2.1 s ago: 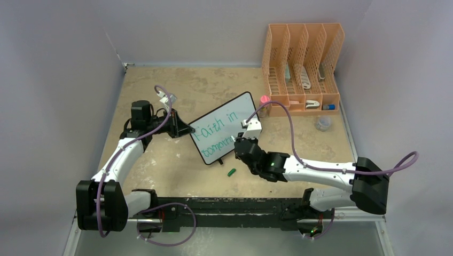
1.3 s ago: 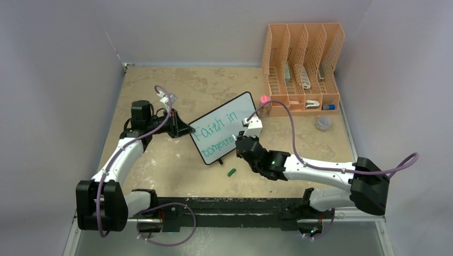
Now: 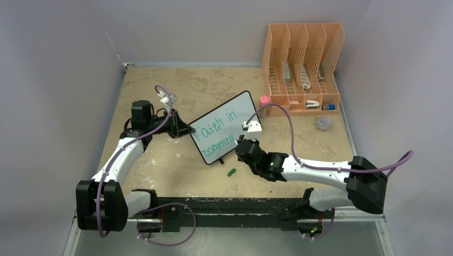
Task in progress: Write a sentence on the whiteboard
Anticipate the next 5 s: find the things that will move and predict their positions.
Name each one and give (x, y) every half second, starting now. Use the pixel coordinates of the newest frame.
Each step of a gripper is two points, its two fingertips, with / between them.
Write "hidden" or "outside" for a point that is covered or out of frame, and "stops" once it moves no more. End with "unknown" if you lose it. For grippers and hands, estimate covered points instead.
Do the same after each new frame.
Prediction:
white marker with green tip: (239, 144) (239, 144) (239, 141) (239, 140) (241, 142) (241, 141) (241, 138) (243, 136) stops
robot's right gripper: (239, 145)/(241, 145) (239, 145)/(241, 145) (239, 140)/(241, 139) (239, 139)/(240, 139) (242, 144)/(244, 144) (242, 142)/(243, 141) (241, 138)/(243, 137) stops

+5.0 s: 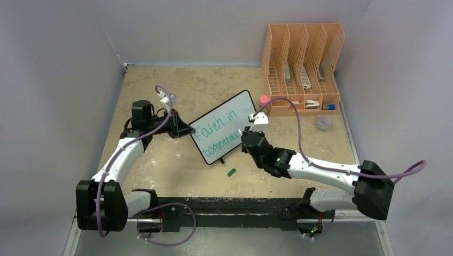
white marker with green tip: (244, 136) (245, 136) (245, 136) (245, 136) (244, 137) (245, 138) (246, 139) (246, 139) (246, 138) (254, 131) (249, 130)
robot's right gripper: (243, 135)/(245, 135) (245, 135)/(247, 135) (245, 135)/(246, 135) (244, 135)/(246, 135) (244, 137)/(246, 137) (245, 139)/(247, 139) (246, 140)/(248, 140) (246, 141)/(247, 141) (246, 138)/(247, 138) (253, 131)/(255, 131) (249, 130)/(251, 130)

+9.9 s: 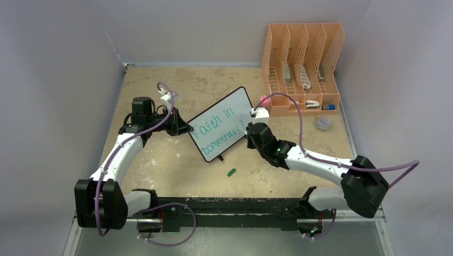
robot's right gripper: (248, 135)/(249, 135) (248, 132)/(249, 132) (249, 129)/(251, 129) stops

